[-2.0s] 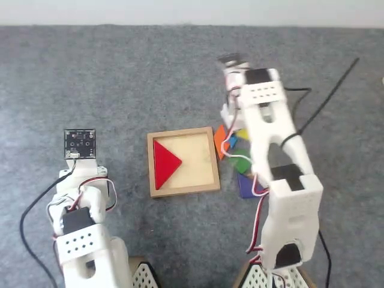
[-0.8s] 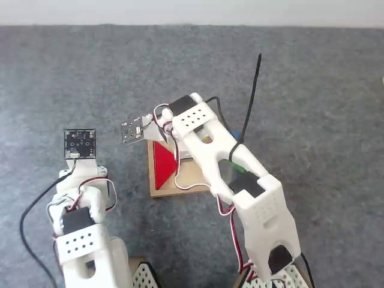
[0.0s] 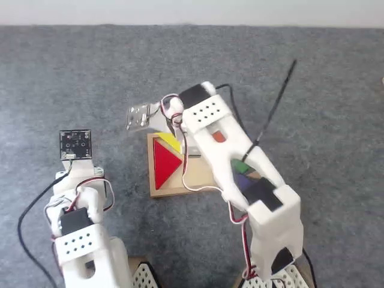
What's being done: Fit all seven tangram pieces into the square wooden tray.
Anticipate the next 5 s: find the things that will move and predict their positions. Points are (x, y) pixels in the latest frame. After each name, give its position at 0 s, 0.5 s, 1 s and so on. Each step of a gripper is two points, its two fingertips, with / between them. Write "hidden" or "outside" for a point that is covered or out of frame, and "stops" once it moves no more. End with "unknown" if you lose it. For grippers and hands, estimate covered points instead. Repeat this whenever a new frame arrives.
right gripper: (192, 156)/(188, 131) (187, 145)/(191, 130) (183, 138)/(191, 132) (181, 141)/(187, 136) (181, 146)/(186, 141) (184, 150)/(189, 145) (187, 154)/(192, 149) (215, 152)/(220, 148) (220, 155)/(225, 151) (225, 151)/(231, 147) (236, 145)/(242, 140)

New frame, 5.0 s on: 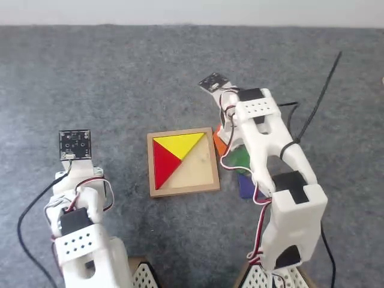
orange parallelogram: (221, 142) (221, 141) (223, 138) (225, 133) (228, 128) hidden hidden hidden (217, 124) (207, 143) (203, 150)
right gripper: (236, 145)/(242, 140) (234, 145)/(239, 140) (226, 142)/(232, 137) (223, 139)/(229, 134) (225, 136)/(235, 127) (224, 139)/(232, 123) (224, 136)/(231, 120) (225, 132)/(232, 118) (213, 127)/(225, 119) (199, 143)/(214, 139) (195, 148)/(209, 145)

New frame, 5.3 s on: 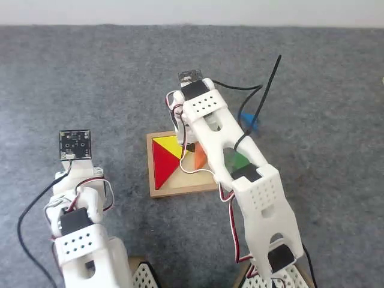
right gripper: (194, 148)/(208, 146) (194, 153)/(208, 148) (196, 154)/(210, 147) (199, 155)/(212, 146) (199, 155)/(212, 145) (198, 154)/(212, 144) (199, 153)/(212, 144) (202, 152)/(210, 145) (204, 152)/(210, 147) (205, 155)/(211, 150) (207, 152)/(212, 148)

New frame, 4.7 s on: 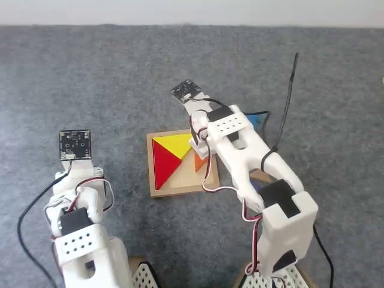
right gripper: (206, 155)/(211, 151) (208, 150)/(213, 146) (204, 153)/(209, 148) (207, 145)/(212, 141) (221, 134)/(226, 130) (244, 159)/(250, 156) (243, 199)/(248, 195) (243, 210)/(247, 206) (245, 206)/(250, 202) (244, 200)/(248, 196) (236, 193)/(243, 188)

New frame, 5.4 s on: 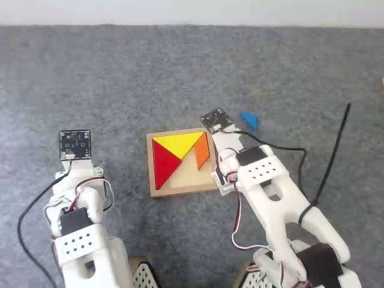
right gripper: (229, 187)/(239, 182) (233, 191)/(247, 183) (228, 193)/(245, 183) (231, 192)/(248, 182) (233, 192)/(251, 180) (235, 193)/(253, 181) (236, 195)/(254, 182) (235, 198)/(253, 183) (237, 198)/(252, 184) (238, 198)/(252, 184) (235, 197)/(248, 182)

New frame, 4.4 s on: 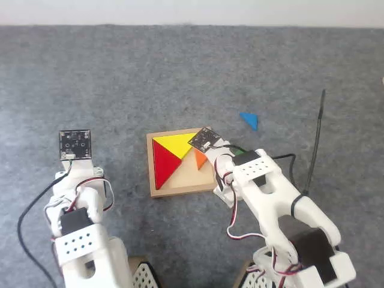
right gripper: (238, 199)/(252, 184) (238, 197)/(252, 184) (226, 193)/(234, 177) (215, 189)/(215, 171) (206, 185)/(200, 164) (205, 186)/(199, 151) (204, 187)/(201, 145) (199, 189)/(214, 166) (210, 181)/(218, 171) (215, 165)/(221, 159) (197, 175)/(202, 169)

